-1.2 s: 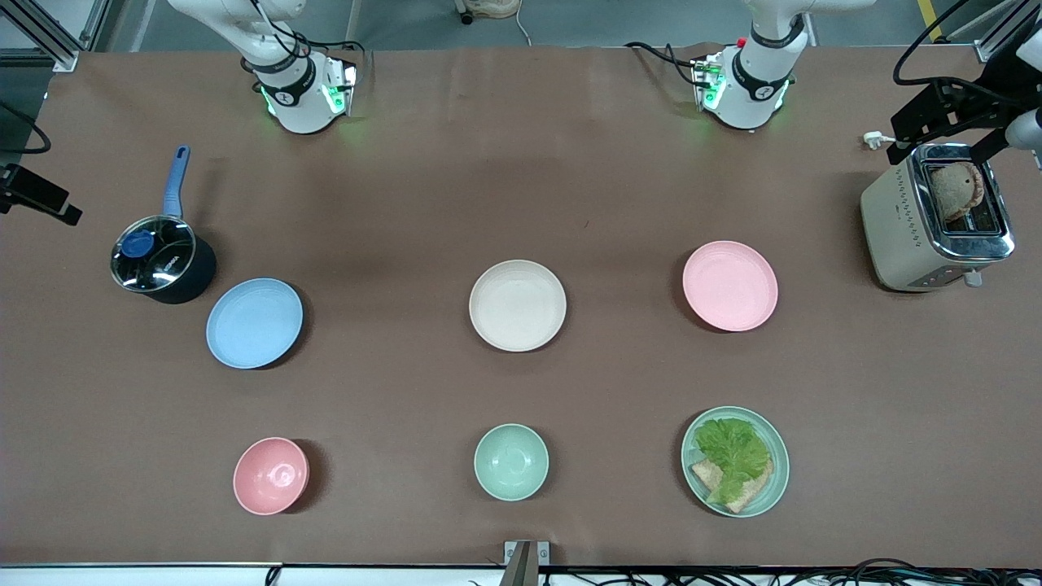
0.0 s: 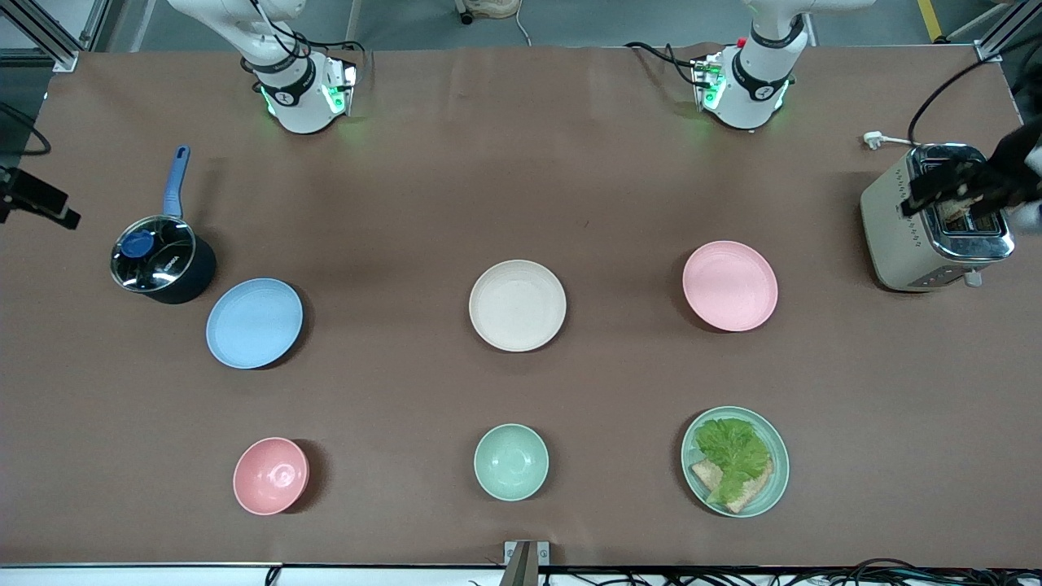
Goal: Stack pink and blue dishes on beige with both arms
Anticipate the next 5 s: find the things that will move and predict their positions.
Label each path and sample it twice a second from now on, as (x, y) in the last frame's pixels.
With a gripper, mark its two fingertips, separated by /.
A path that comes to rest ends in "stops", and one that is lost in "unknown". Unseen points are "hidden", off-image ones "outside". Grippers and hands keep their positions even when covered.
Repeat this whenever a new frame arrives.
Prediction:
pink plate: (729, 285) (729, 285) (729, 285) (728, 285) (718, 288) (674, 285) (582, 274) (529, 293) (516, 303) stops
blue plate: (254, 322) (254, 322) (254, 322) (254, 322) (255, 322) (249, 325) (227, 331) (258, 336) (334, 342) (427, 328) (489, 305)
robot's left gripper: (906, 211)/(970, 212) (823, 279)/(872, 282) (775, 294)/(817, 296) (751, 290)/(777, 289) (762, 291)/(766, 290) (722, 287)/(725, 287) (621, 275)/(624, 276) (565, 295)/(568, 295) (549, 296)/(564, 296) (576, 296)/(620, 296) (729, 270)/(788, 272)
robot's right gripper: (10, 217)/(75, 223) (93, 304)/(142, 307) (164, 331)/(202, 326) (197, 329)/(226, 324) (212, 320)/(231, 317) (220, 321)/(223, 321) (180, 324)/(181, 324) (204, 328)/(206, 328) (285, 328)/(287, 329) (377, 315)/(379, 315) (455, 286)/(457, 286)

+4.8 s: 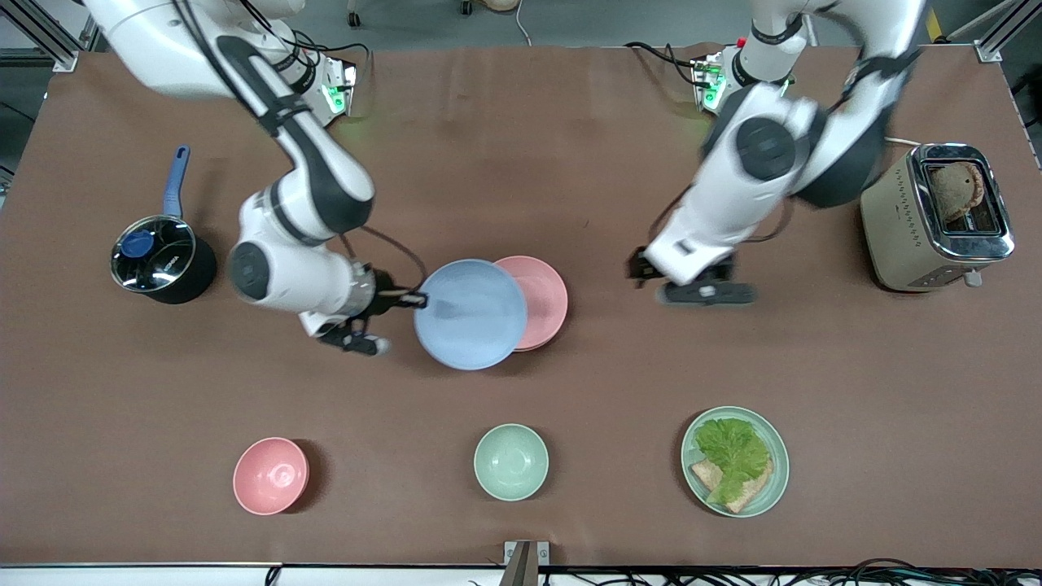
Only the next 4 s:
blue plate: (471, 314) (508, 295) (508, 296) stops
robot's left gripper: (641, 284)/(693, 285) (815, 243)/(880, 244) (913, 172)/(987, 171) (954, 152)/(1038, 149) (931, 148)/(1012, 148) (916, 172)/(994, 171) (913, 174)/(990, 174) stops
robot's right gripper: (423, 300)/(425, 301) (463, 283)/(465, 283) (465, 285)/(467, 285) (462, 290)/(476, 292) (339, 297)/(387, 301) (112, 270)/(170, 290) outside/(64, 210) (11, 203)/(76, 214) (7, 203)/(73, 213)

